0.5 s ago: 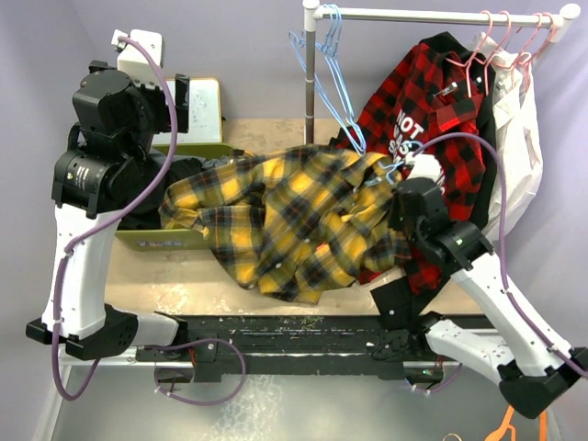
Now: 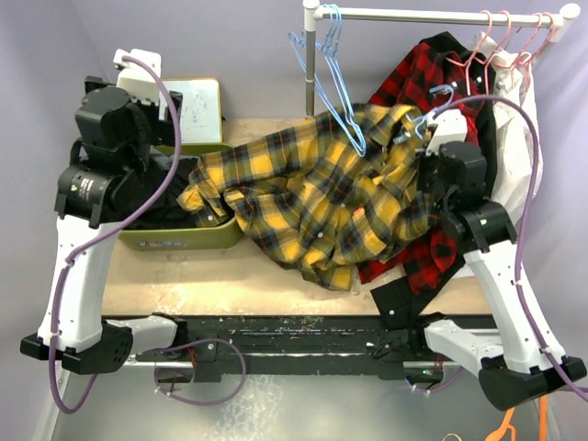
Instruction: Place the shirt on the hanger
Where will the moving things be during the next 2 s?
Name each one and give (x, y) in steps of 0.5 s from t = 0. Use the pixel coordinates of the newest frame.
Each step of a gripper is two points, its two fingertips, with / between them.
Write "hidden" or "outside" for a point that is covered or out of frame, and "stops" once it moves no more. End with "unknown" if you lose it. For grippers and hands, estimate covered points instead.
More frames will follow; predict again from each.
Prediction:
yellow plaid shirt: (322, 193) (343, 166) (347, 155) (344, 159) (349, 162)
light blue hanger: (416, 127) (428, 67) (436, 47) (426, 51) (416, 59)
robot's left gripper: (114, 104)/(164, 113) (112, 105)/(160, 117) (110, 106)/(159, 118) (115, 106)/(162, 118) (122, 119)/(168, 132)
robot's right gripper: (427, 162)/(427, 162) (437, 108)/(437, 108) (449, 86)/(449, 86) (432, 95)/(432, 95) (447, 75)/(501, 73)

